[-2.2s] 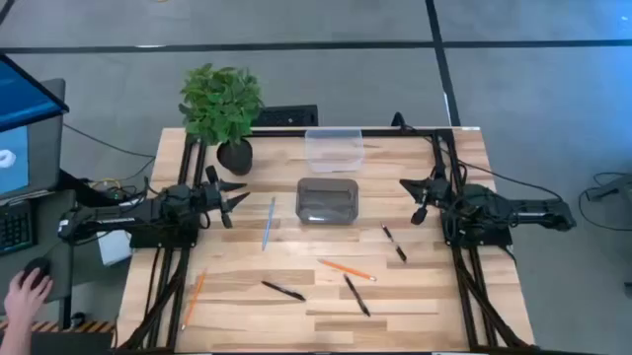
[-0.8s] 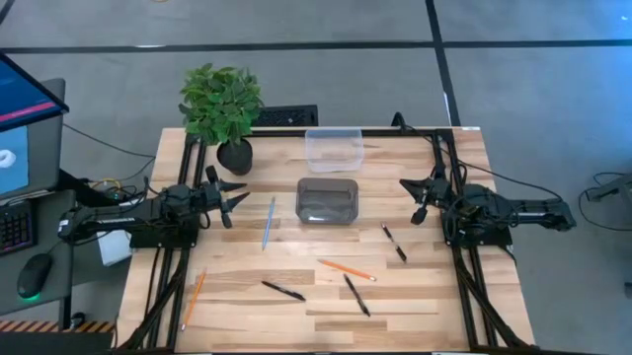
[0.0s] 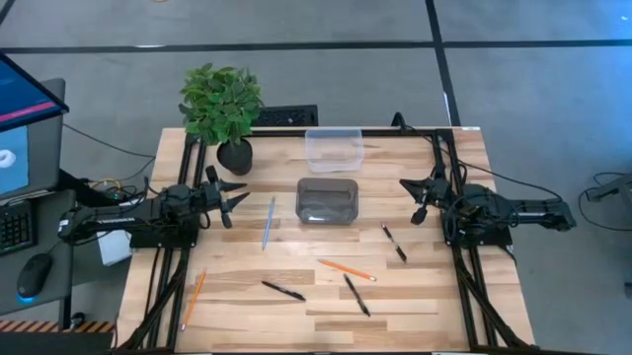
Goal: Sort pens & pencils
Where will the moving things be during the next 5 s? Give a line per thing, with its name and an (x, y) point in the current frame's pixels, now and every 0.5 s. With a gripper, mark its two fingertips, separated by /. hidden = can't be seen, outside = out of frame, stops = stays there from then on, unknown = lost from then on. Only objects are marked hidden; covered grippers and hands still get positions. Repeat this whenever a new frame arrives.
robot's right gripper: (400, 181)/(401, 180) (400, 181)/(401, 180) (400, 181)/(401, 180) (400, 181)/(401, 179) (401, 180)/(401, 179) (400, 183)/(404, 173) (401, 183)/(407, 169) (404, 185)/(408, 168) (396, 197)/(401, 184) (396, 228)/(406, 218) (399, 250)/(410, 239)

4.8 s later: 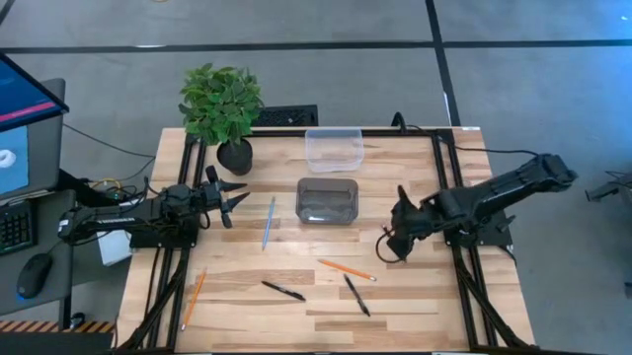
black pen with clear barrel: (394, 243) (394, 243) (394, 243) (394, 243) (394, 243) (394, 243) (394, 243) (394, 243) (394, 243) (392, 241) (387, 229)
robot's right gripper: (396, 243)/(407, 232) (396, 257)/(407, 247) (396, 261)/(408, 251) (395, 260)/(407, 250) (395, 260)/(407, 250) (397, 259)/(405, 252) (399, 257)/(403, 254) (399, 257)/(403, 254) (399, 257)/(403, 254) (397, 253)/(400, 249) (394, 240)/(398, 236)

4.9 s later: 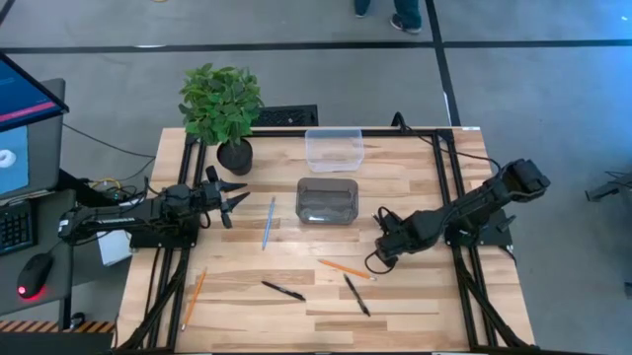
black pen with clear barrel: (387, 233) (380, 201) (357, 157) (342, 132) (341, 145) (339, 152) stops
robot's right gripper: (393, 243)/(397, 239) (390, 208)/(393, 204) (362, 163)/(364, 158) (349, 144)/(351, 140) (346, 153)/(348, 149) (346, 156)/(348, 151) (347, 158)/(351, 153) (359, 221)/(361, 215) (365, 270)/(368, 260) (367, 300)/(374, 287) (361, 309)/(368, 297)

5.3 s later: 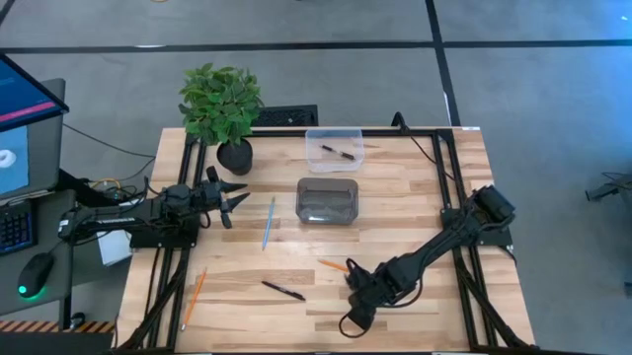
robot's right gripper: (361, 310)/(368, 298) (365, 313)/(372, 301) (372, 306)/(379, 295) (372, 300)/(376, 292) (368, 296)/(370, 288) (365, 292)/(368, 286) (356, 289)/(358, 282) (350, 282)/(351, 276) (344, 280)/(345, 275) (345, 279)/(346, 277) (339, 272)/(339, 269)

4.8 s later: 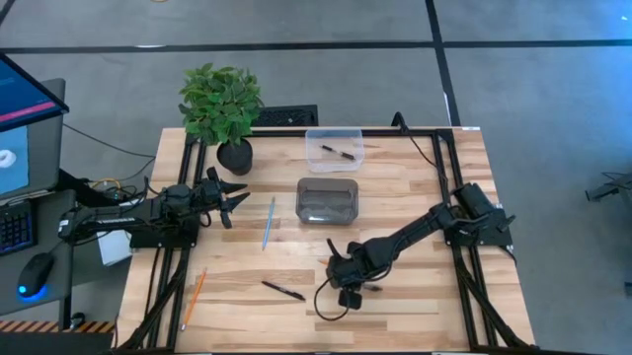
black pen: (358, 285) hidden hidden (335, 145) (335, 147) (335, 152) (336, 158) stops
robot's left gripper: (248, 186)/(250, 193) (248, 186)/(250, 193) (248, 186)/(250, 193) (248, 186)/(250, 193) (248, 186)/(250, 193) (248, 187)/(250, 193) (248, 187)/(250, 193) (248, 187)/(250, 194) (251, 205)/(250, 213) (248, 195)/(247, 204) (250, 202)/(249, 211)
robot's right gripper: (344, 278)/(344, 275) (333, 255)/(333, 252) (326, 195)/(326, 192) (325, 141)/(325, 138) (322, 142)/(323, 139) (326, 150)/(327, 148) (327, 150)/(330, 145) (331, 177)/(334, 170) (347, 218)/(349, 209) (363, 225)/(366, 217) (364, 219)/(368, 211)

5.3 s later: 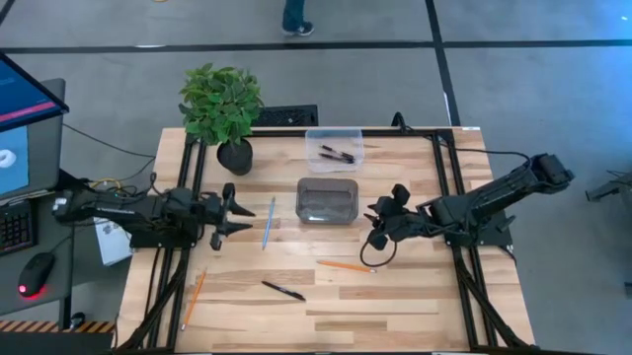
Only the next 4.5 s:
black pen: (283, 291) (283, 291) (283, 291) (283, 291) (283, 291) (283, 291) (283, 291) (284, 289) (287, 282) (296, 252)
robot's left gripper: (256, 216)/(254, 225) (275, 241)/(272, 251) (285, 263)/(282, 273) (285, 281)/(280, 291) (282, 284)/(278, 293) (280, 284)/(277, 293) (281, 283)/(278, 292) (280, 283)/(279, 286) (283, 282)/(282, 284) (289, 258)/(289, 260)

